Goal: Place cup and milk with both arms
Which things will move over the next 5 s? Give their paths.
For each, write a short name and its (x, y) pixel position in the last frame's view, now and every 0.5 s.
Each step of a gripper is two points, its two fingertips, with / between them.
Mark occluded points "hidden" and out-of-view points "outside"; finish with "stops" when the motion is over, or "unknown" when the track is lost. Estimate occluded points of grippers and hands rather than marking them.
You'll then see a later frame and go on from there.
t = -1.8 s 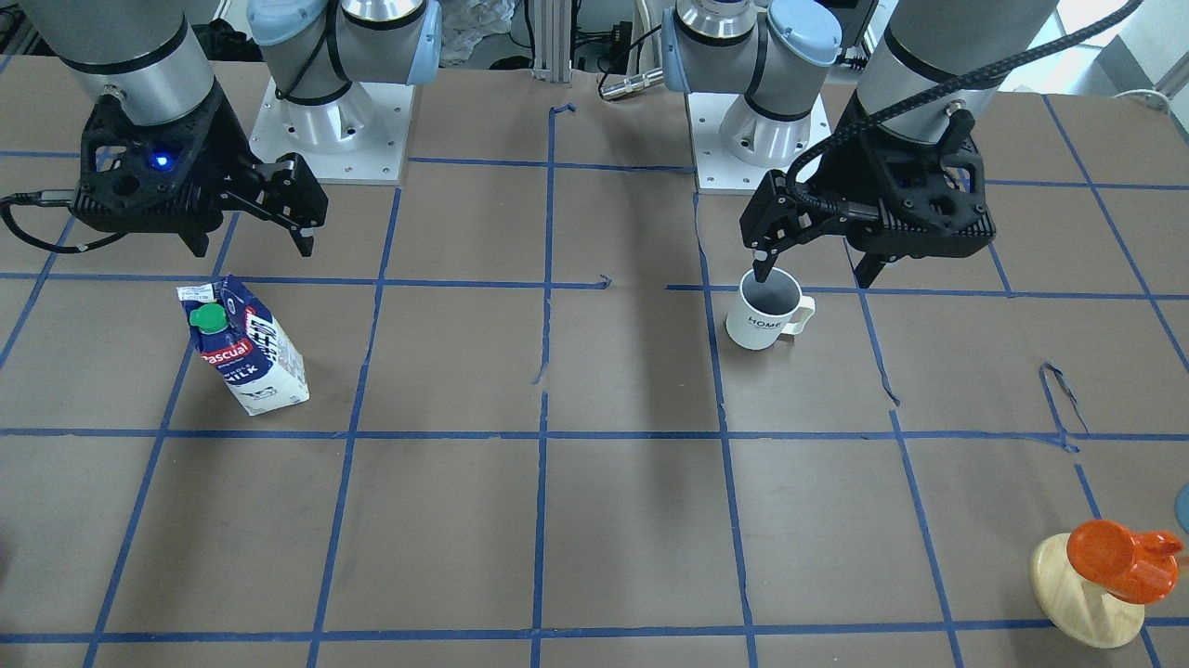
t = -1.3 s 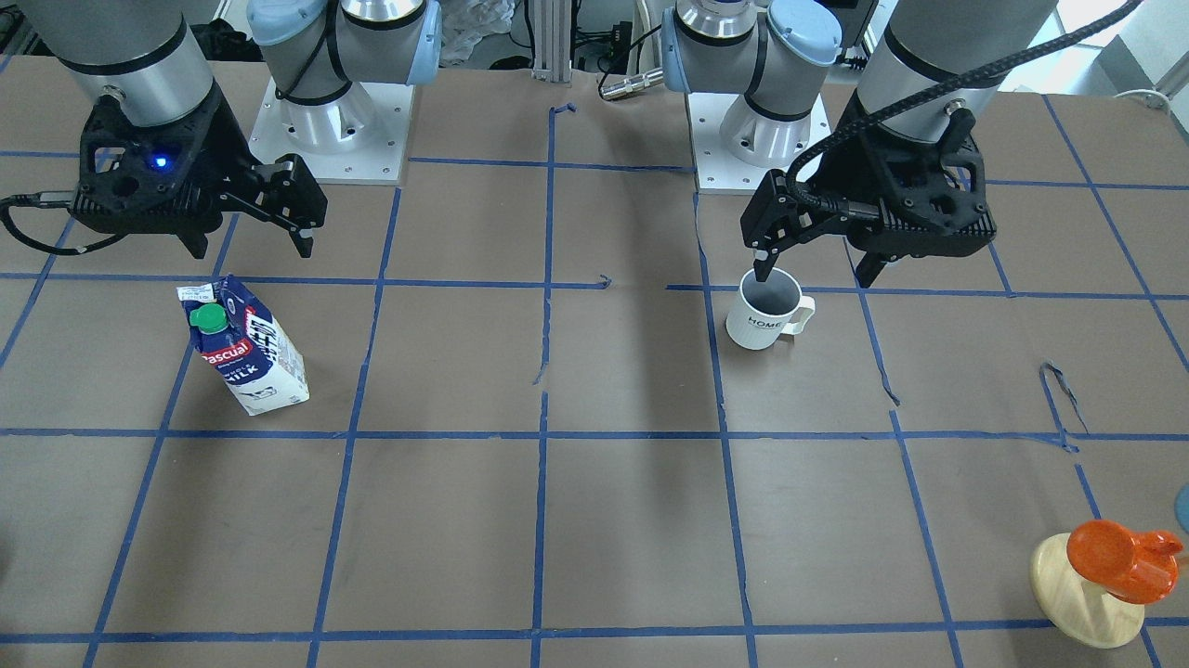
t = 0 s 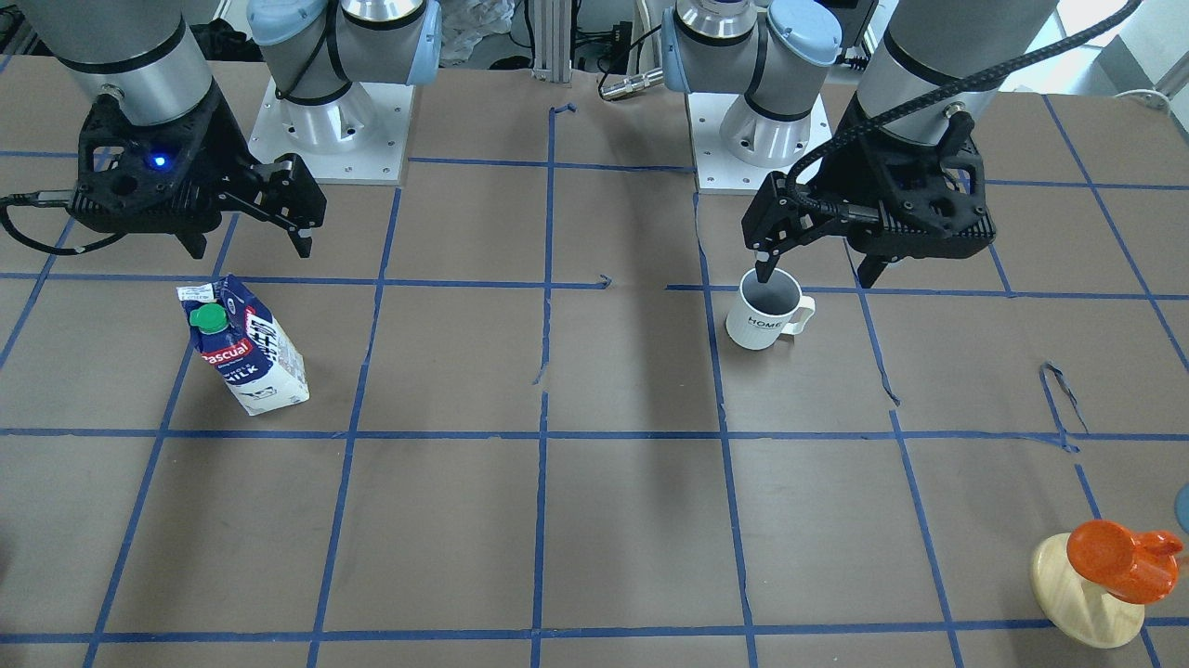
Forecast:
robot's left gripper: (857, 280)/(764, 275) (858, 277)/(765, 272) (858, 276)/(765, 272) (858, 276)/(765, 272) (858, 272)/(769, 269) (879, 264)/(799, 271) (871, 258)/(807, 287) (832, 258)/(784, 298) (806, 257)/(764, 297) (795, 256)/(759, 291) (782, 274)/(772, 283)
robot's right gripper: (302, 250)/(203, 250) (301, 250)/(202, 249) (299, 251)/(201, 250) (279, 259)/(181, 255) (226, 271)/(131, 277) (211, 270)/(118, 289) (233, 282)/(147, 304) (258, 303)/(178, 327) (262, 305)/(189, 327) (256, 308)/(194, 327) (240, 316)/(208, 325)

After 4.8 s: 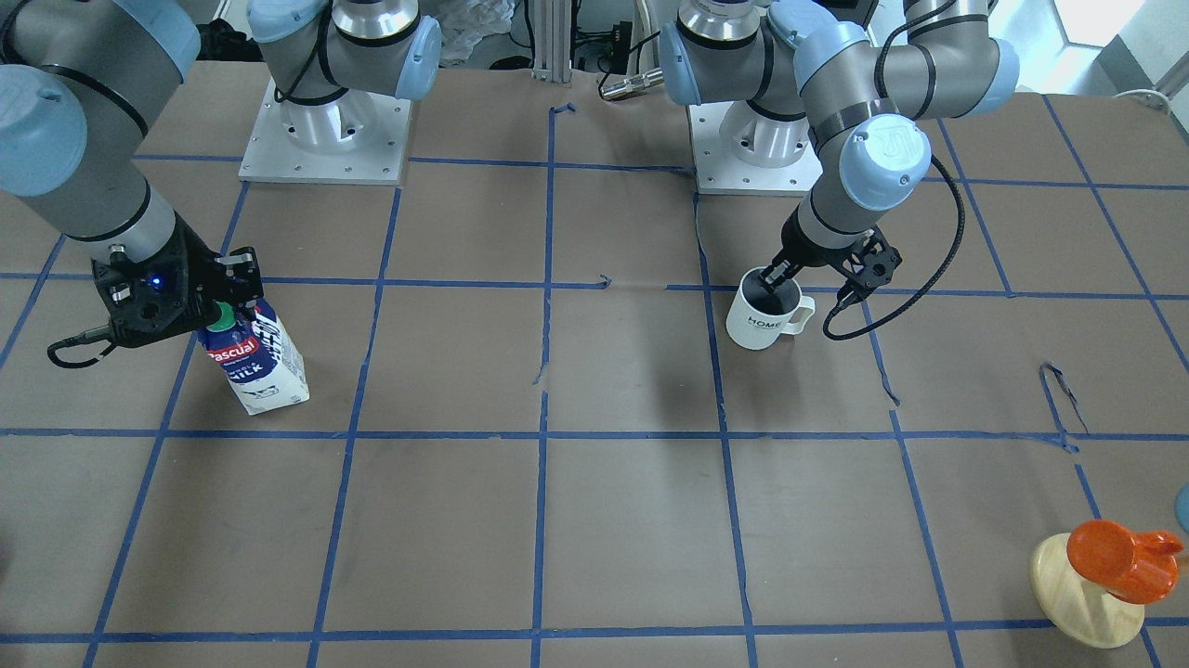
blue and white milk carton: (249, 347) (243, 357) (237, 367) (225, 374) (210, 380) (207, 379) (215, 377) (247, 374) (311, 369) (393, 362) (431, 356)
white mug: (767, 310) (776, 317) (785, 325) (739, 328) (673, 331) (599, 339) (547, 347) (538, 351) stops
robot's left gripper: (787, 265)/(765, 287) (781, 281)/(778, 284) (796, 294)/(794, 296) (788, 305)/(787, 306) (684, 297)/(683, 299) (572, 305)/(571, 307) (549, 317)/(547, 319) (550, 308)/(534, 329) (585, 308)/(544, 355) (729, 265)/(671, 309) (836, 207)/(753, 221)
robot's right gripper: (246, 313)/(204, 326) (227, 316)/(196, 325) (223, 323)/(191, 329) (216, 339)/(183, 344) (201, 341)/(166, 345) (194, 339)/(160, 344) (195, 340)/(160, 344) (220, 338)/(186, 341) (308, 334)/(276, 334) (400, 330)/(370, 331) (449, 322)/(421, 326)

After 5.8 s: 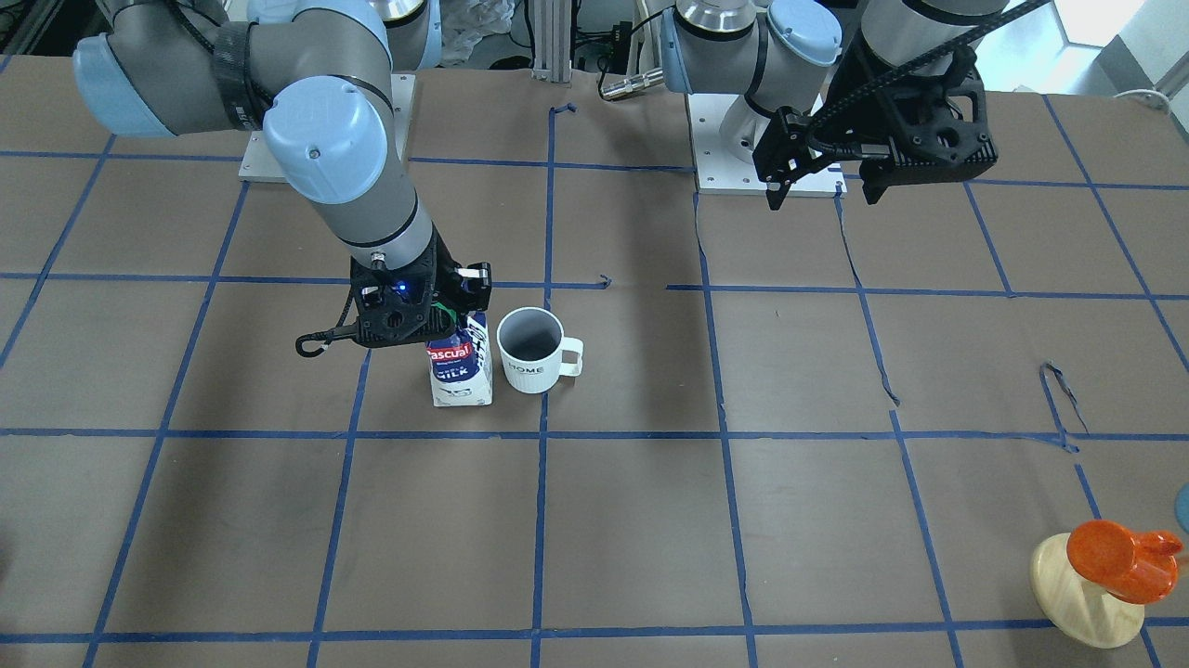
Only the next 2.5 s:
robot's left gripper: (864, 199)/(776, 204) (870, 232)/(780, 237) stops
robot's right gripper: (461, 321)/(434, 324) (463, 325)/(436, 329) (474, 324)/(419, 331) (440, 310)/(354, 316) (352, 272)/(257, 267) (316, 252)/(216, 246)

